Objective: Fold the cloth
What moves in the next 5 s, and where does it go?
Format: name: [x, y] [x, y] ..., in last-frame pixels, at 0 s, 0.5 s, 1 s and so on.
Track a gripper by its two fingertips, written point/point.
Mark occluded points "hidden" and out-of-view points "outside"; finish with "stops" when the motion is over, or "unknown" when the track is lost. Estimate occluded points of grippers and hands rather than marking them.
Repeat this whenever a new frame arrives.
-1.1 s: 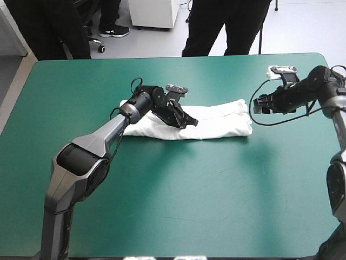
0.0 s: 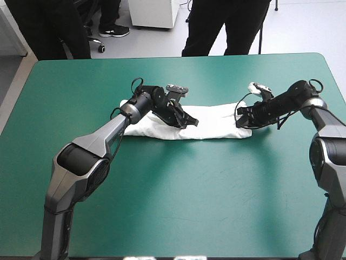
white cloth: [185, 121] [185, 117] [185, 115] [183, 114] [175, 114] [161, 117] [152, 119] stops
left gripper: [185, 126]/[183, 128] [185, 126]/[183, 128] [185, 126]/[183, 128] [170, 112]/[167, 114] [139, 89]/[136, 91] [115, 78]/[112, 81] [99, 71]/[97, 75] [96, 72]/[93, 76] [91, 74]/[89, 77] stops
right gripper: [236, 123]/[238, 126] [234, 109]/[236, 111] [232, 99]/[234, 101] [230, 96]/[232, 99] [209, 96]/[211, 98] [167, 100]/[169, 102] [143, 103]/[145, 105] [166, 97]/[169, 100] [195, 104]/[198, 107] [183, 115]/[186, 119] [173, 119]/[176, 122]

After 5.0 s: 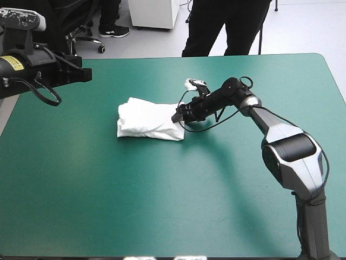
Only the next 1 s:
white cloth: [151, 120] [158, 120] [251, 123]
right gripper: [172, 119]/[176, 122] [181, 123]/[183, 124] [277, 125]/[279, 126]

